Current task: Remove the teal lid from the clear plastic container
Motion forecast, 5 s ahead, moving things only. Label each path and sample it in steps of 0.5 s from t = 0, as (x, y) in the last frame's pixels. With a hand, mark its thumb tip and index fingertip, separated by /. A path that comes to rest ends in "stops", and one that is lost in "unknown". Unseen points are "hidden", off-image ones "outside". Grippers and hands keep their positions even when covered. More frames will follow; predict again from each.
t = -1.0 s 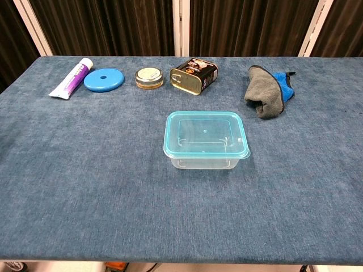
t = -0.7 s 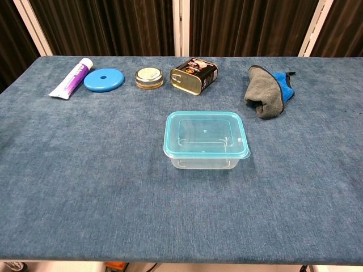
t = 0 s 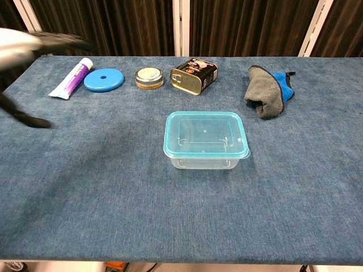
teal plastic lid: (205, 134) (205, 134) (207, 128) (205, 120) (210, 120) (212, 120) (211, 121) (211, 121) (211, 121) (210, 120) (209, 118)
clear plastic container: (205, 142) (205, 142) (206, 135) (205, 128) (209, 128) (211, 128) (210, 128) stops
left robot hand: (49, 125)/(94, 49) (173, 181)/(241, 114) (193, 155)/(237, 96) (185, 139)/(221, 87) (193, 143)/(227, 96) (200, 144)/(227, 101) (199, 145)/(225, 101) stops
right robot hand: outside outside outside outside outside (346, 125)/(335, 31) (281, 141)/(265, 58) (250, 147)/(232, 69) (243, 147)/(225, 70) (240, 146)/(222, 68) (239, 142)/(221, 62)

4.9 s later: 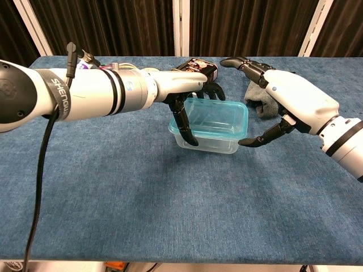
teal plastic lid: (209, 118) (210, 117) (213, 115) (216, 109) (216, 106) (218, 101) (226, 91) (251, 74) (324, 73) (335, 122) (329, 137)
left robot hand: (197, 144)/(224, 99) (197, 145)/(224, 100) (200, 146)/(228, 95) (198, 143)/(227, 89) (198, 138)/(226, 82) (193, 132)/(220, 74) (175, 117)/(197, 58) (138, 102)/(153, 45) (75, 85)/(83, 25) (35, 94)/(43, 30) outside
right robot hand: (239, 142)/(221, 63) (238, 139)/(221, 58) (237, 129)/(222, 54) (238, 122)/(223, 77) (239, 118)/(230, 95) (241, 108)/(238, 100) (251, 92)/(249, 83) (280, 66)/(279, 58) (355, 58)/(360, 44) outside outside

